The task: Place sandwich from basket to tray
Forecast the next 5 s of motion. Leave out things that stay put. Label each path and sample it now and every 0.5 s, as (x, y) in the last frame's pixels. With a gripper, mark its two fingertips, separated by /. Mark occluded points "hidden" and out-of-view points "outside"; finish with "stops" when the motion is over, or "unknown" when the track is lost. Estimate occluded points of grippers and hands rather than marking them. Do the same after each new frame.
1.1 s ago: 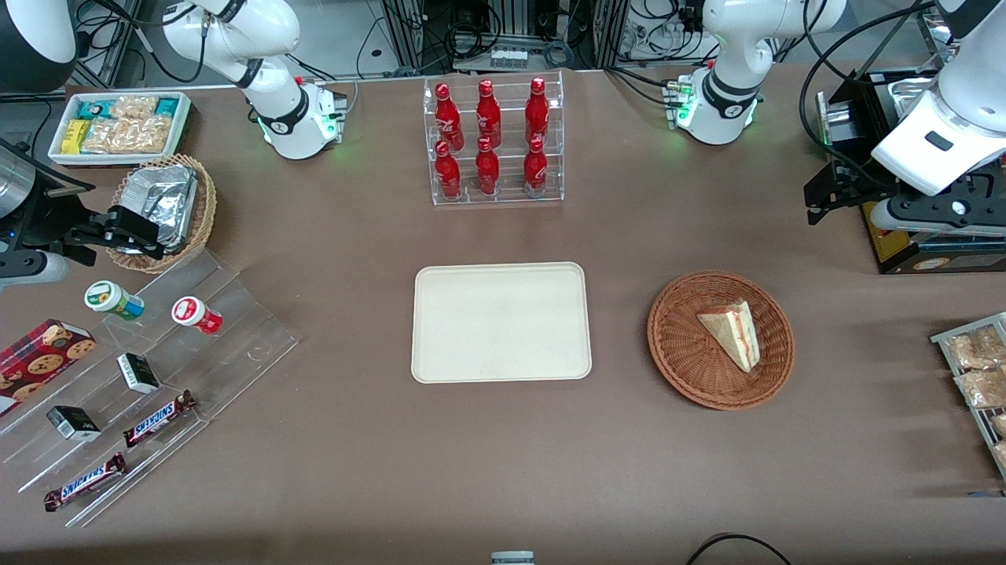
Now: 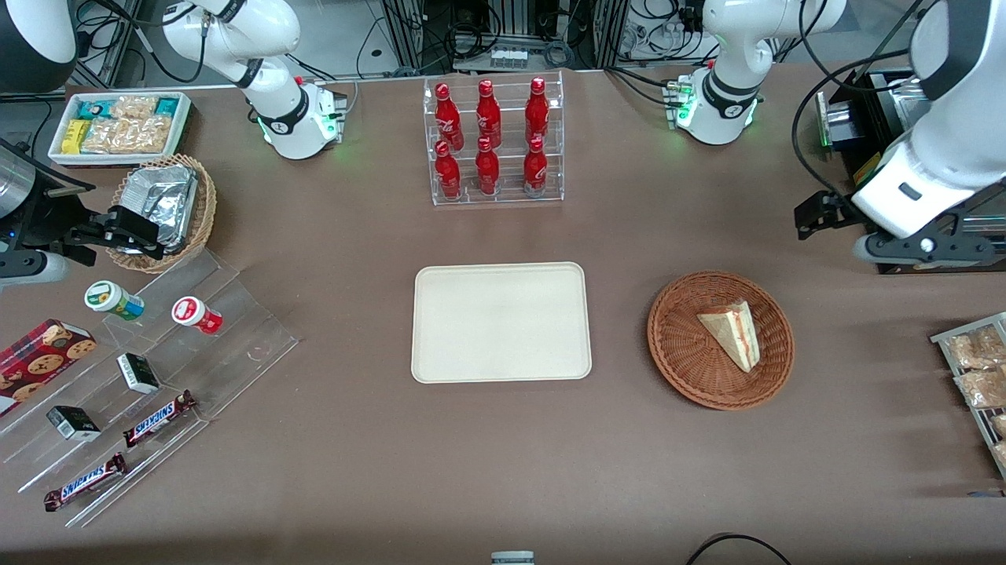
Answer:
triangular sandwich: (732, 333) (732, 333) (732, 333) (732, 333) (732, 333) (733, 333) (733, 333) (734, 334) (745, 328) (757, 313) (713, 304)
right gripper: (861, 256)/(926, 256) (831, 276)/(891, 276) (806, 291)/(860, 291) (784, 302)/(834, 301) (771, 317)/(814, 309) (759, 330)/(794, 316) (753, 333)/(780, 320) (748, 335)/(766, 324) (757, 331)/(773, 320) (767, 313)/(785, 304) (715, 301)/(738, 297)

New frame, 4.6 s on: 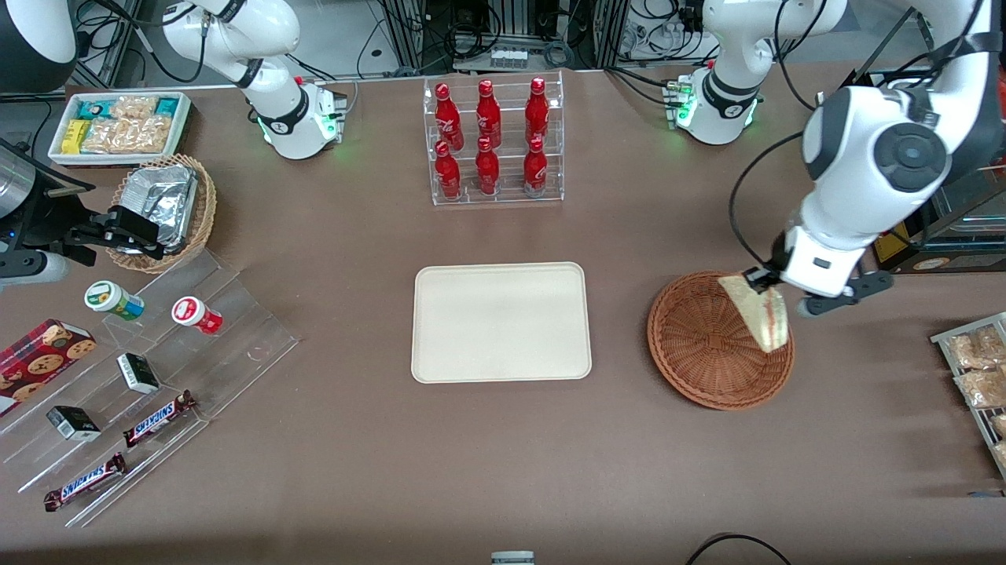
triangular sandwich: (758, 309) (697, 303) (636, 296) (595, 309) (567, 321) (551, 326) (544, 328) (537, 329) (531, 329) stops
right gripper: (767, 308)/(786, 300) (696, 299)/(719, 296) (624, 290)/(653, 291) (583, 303)/(609, 305) (556, 319)/(579, 319) (540, 326)/(563, 326) (532, 328)/(556, 328) (525, 330)/(550, 330) (518, 329)/(545, 329) (515, 318)/(555, 318) (540, 301)/(592, 299)

